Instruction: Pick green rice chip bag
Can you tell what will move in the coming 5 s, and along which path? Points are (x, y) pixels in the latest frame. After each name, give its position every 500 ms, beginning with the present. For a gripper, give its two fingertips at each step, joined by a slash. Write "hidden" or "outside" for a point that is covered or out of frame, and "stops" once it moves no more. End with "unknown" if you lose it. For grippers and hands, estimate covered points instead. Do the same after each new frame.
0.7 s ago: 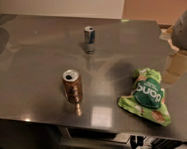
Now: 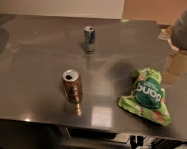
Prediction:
green rice chip bag: (147, 97) (147, 97) (147, 97) (147, 97) (147, 97) (147, 99) (147, 100) (147, 100) (147, 100) (146, 94) (144, 77)
robot gripper: (159, 37)/(163, 86) (151, 43)/(169, 89) (144, 50)/(175, 91) (136, 61)/(176, 100) (132, 75)/(176, 113) (132, 84)/(170, 116) (131, 89)/(165, 116) (131, 90)/(161, 114) (131, 90)/(161, 114) (132, 83)/(160, 107) (135, 64)/(157, 87)

